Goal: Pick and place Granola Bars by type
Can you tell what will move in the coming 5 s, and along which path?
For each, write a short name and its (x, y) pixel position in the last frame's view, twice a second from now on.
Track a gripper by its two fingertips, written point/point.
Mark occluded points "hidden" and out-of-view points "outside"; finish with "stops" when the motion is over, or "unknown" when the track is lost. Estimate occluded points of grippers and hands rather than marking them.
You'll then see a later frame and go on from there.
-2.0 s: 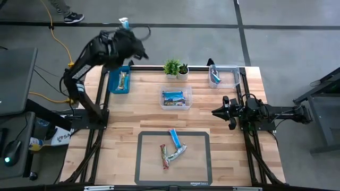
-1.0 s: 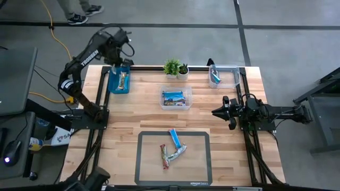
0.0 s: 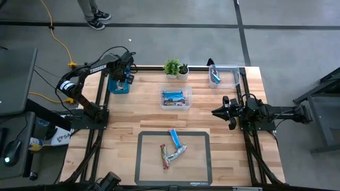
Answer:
robot's left gripper: (118, 80)/(120, 80) (118, 79)/(121, 80) (117, 79)/(123, 81) (115, 73)/(123, 76) (126, 71)/(133, 74) (145, 73)/(151, 78) (157, 94)/(160, 102) (164, 129)/(165, 138) (166, 146)/(167, 156) (173, 148)/(175, 158) (174, 151)/(176, 159)

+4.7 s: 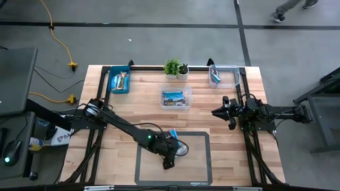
silver granola bar: (177, 153) (177, 153) (177, 153) (178, 153) (182, 153) (186, 145) (189, 124) (175, 95) (147, 54) (130, 53) (116, 56)
robot's left gripper: (172, 149)/(174, 158) (174, 150)/(176, 159) (174, 150)/(176, 159) (174, 151)/(175, 158) (175, 155)/(175, 158) (184, 145)/(185, 148) (188, 126)/(190, 129) (172, 96)/(174, 99) (144, 60)/(146, 63) (118, 37)/(121, 38) (111, 55)/(114, 56)

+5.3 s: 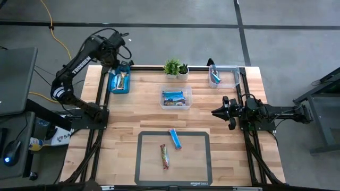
silver granola bar: (114, 68) (119, 81) stops
robot's left gripper: (111, 67)/(114, 68) (120, 77)/(122, 78) (121, 75)/(123, 75) (120, 79)/(122, 79) (118, 81)/(120, 81) (118, 82)/(123, 82) (130, 80)/(136, 82) (150, 90)/(152, 92) (148, 91)/(148, 91) (138, 97)/(138, 97) (127, 100)/(127, 100)

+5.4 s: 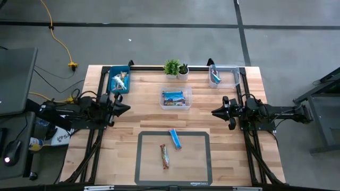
robot's right gripper: (212, 114)/(211, 113) (212, 114)/(211, 113) (212, 114)/(211, 113) (212, 114)/(211, 113) (212, 114)/(211, 113) (212, 114)/(211, 113) (212, 114)/(211, 113) (217, 109)/(217, 107) (215, 99)/(215, 97) (191, 103)/(191, 101) (170, 124)/(170, 123)

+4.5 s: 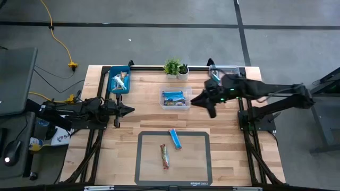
robot's right gripper: (191, 103)/(191, 101) (170, 124)/(170, 123) (167, 137)/(167, 135) (165, 139)/(166, 135) (170, 133)/(173, 129) (175, 139)/(178, 135) (172, 139)/(178, 132) (171, 137)/(178, 131) (170, 139)/(177, 133) stops

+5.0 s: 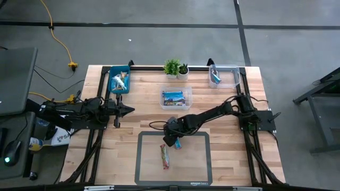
bright blue granola bar: (175, 138) (175, 139) (172, 141) (168, 143) (166, 130) (175, 104) (193, 83) (208, 73) (217, 72) (218, 76) (218, 77)
robot's right gripper: (171, 139)/(176, 134) (171, 139)/(176, 135) (169, 140)/(172, 137) (163, 142)/(166, 139) (160, 133)/(162, 130) (170, 102)/(172, 99) (188, 81)/(191, 78) (204, 66)/(208, 64) (218, 62)/(222, 61) (219, 70)/(223, 69) (217, 73)/(221, 73)

